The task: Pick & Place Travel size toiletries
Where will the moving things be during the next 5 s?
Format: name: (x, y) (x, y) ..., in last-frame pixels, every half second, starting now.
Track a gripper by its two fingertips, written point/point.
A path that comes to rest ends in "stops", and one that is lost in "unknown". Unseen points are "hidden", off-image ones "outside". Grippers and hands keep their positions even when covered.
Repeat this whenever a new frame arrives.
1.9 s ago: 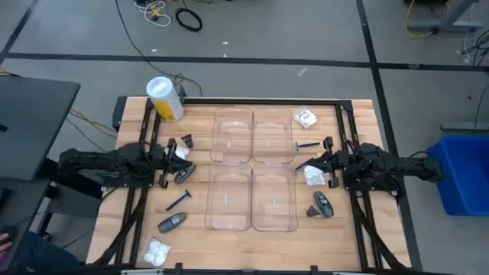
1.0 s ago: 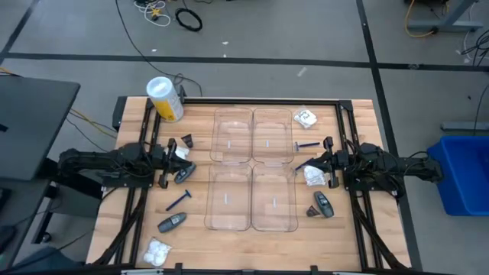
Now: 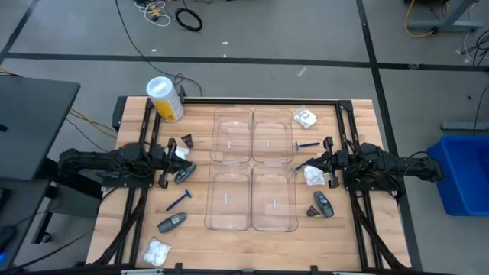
robot's right gripper: (307, 163)/(307, 163) (307, 163)/(307, 163) (307, 163)/(307, 163) (307, 163)/(307, 163) (307, 163)/(307, 163) (307, 163)/(307, 163) (307, 161)/(306, 161) (306, 161)/(306, 160) (307, 163)/(307, 163) (307, 161)/(307, 161) (312, 152)/(312, 152)

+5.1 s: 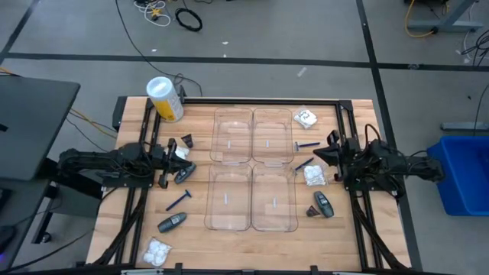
robot's right gripper: (313, 152)/(313, 151) (319, 139)/(319, 139) (324, 128)/(324, 128) (320, 127)/(320, 127) (321, 110)/(321, 110) (318, 108)/(318, 108) (315, 105)/(315, 105) (315, 96)/(315, 96) (314, 101)/(314, 101) (309, 112)/(309, 112) (309, 120)/(309, 120)

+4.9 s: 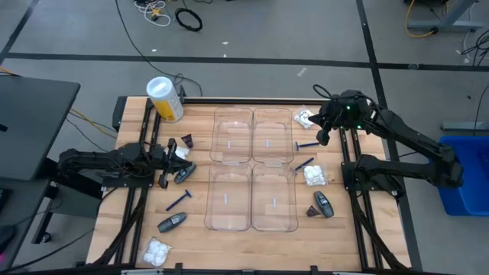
robot's right gripper: (309, 119)/(309, 119) (314, 122)/(314, 122) (314, 127)/(314, 124) (314, 142)/(316, 130) (311, 144)/(312, 132) (311, 147)/(310, 136) (309, 149)/(308, 138) (309, 149)/(308, 140) stops

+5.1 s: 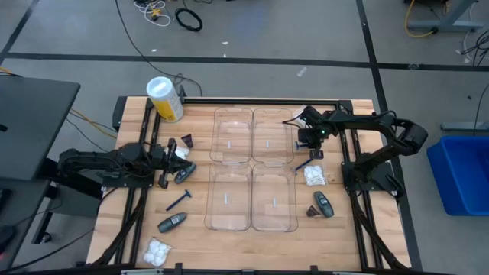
blue disposable razor: (307, 145) (307, 145) (308, 143) (306, 137) (303, 129) (300, 121) (295, 115) (292, 109) (284, 113) (276, 119) (276, 120)
robot's right gripper: (308, 147)/(308, 144) (308, 147)/(308, 145) (308, 145)/(308, 143) (308, 141)/(308, 139) (308, 136)/(308, 134) (299, 123)/(299, 121) (292, 118)/(293, 116) (287, 110)/(288, 108) (280, 112)/(281, 110) (269, 121)/(270, 119) (272, 118)/(273, 116)

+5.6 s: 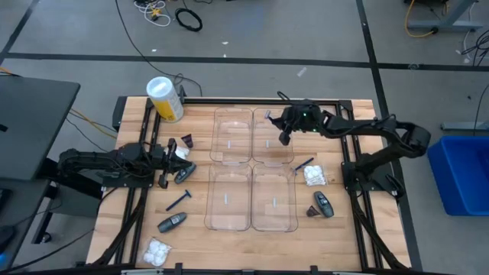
blue disposable razor: (276, 121) (275, 125) (274, 129) (272, 134) stops
robot's right gripper: (272, 123)/(273, 121) (272, 126)/(273, 123) (273, 130)/(276, 124) (272, 128)/(275, 120) (276, 133)/(278, 125) (288, 138)/(289, 130) (297, 148)/(298, 139) (305, 153)/(305, 144) (308, 157)/(307, 149) (312, 159)/(310, 151) (312, 161)/(309, 154)

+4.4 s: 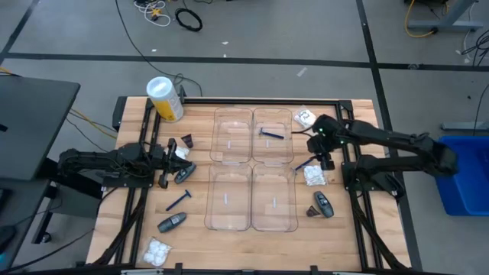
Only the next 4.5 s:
robot's right gripper: (312, 159)/(310, 150) (312, 160)/(309, 154) (311, 163)/(307, 154) (311, 163)/(307, 156) (309, 165)/(305, 158) (310, 166)/(306, 161) (310, 166)/(308, 164) (310, 164)/(308, 162) (311, 162)/(309, 160) (311, 156)/(310, 154)

